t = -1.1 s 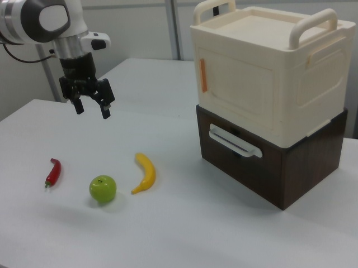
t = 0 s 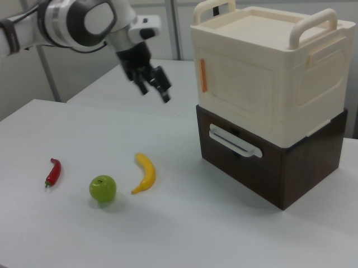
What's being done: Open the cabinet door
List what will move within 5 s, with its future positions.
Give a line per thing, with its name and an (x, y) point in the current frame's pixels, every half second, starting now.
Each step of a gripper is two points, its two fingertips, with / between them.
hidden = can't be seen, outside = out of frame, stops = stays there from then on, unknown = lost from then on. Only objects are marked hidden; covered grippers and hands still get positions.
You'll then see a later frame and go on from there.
cream cabinet door with orange handle: (235, 87) (235, 87) (235, 87) (235, 87) (235, 87) (235, 87) (235, 87) (233, 88) (232, 89) (229, 90) (227, 92)
gripper: (167, 100)/(147, 93) (201, 87)/(183, 77) (212, 87)/(196, 77) (212, 86)/(197, 78) (206, 86)/(195, 80) (206, 81)/(197, 76) (205, 80)/(202, 78) (204, 80)/(202, 79) (197, 84)/(194, 83) (192, 88)/(180, 80) (189, 68)/(175, 59)

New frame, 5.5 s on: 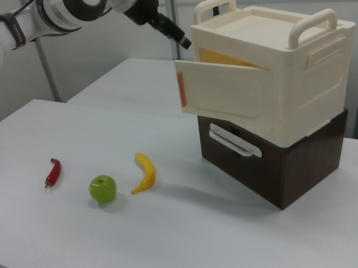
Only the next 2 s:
cream cabinet door with orange handle: (224, 94) (222, 100) (220, 106) (224, 114) (235, 123)
gripper: (189, 43)/(174, 34) (195, 57)/(180, 47) (191, 79)/(174, 73) (175, 96)/(153, 91) (134, 113)/(112, 109)

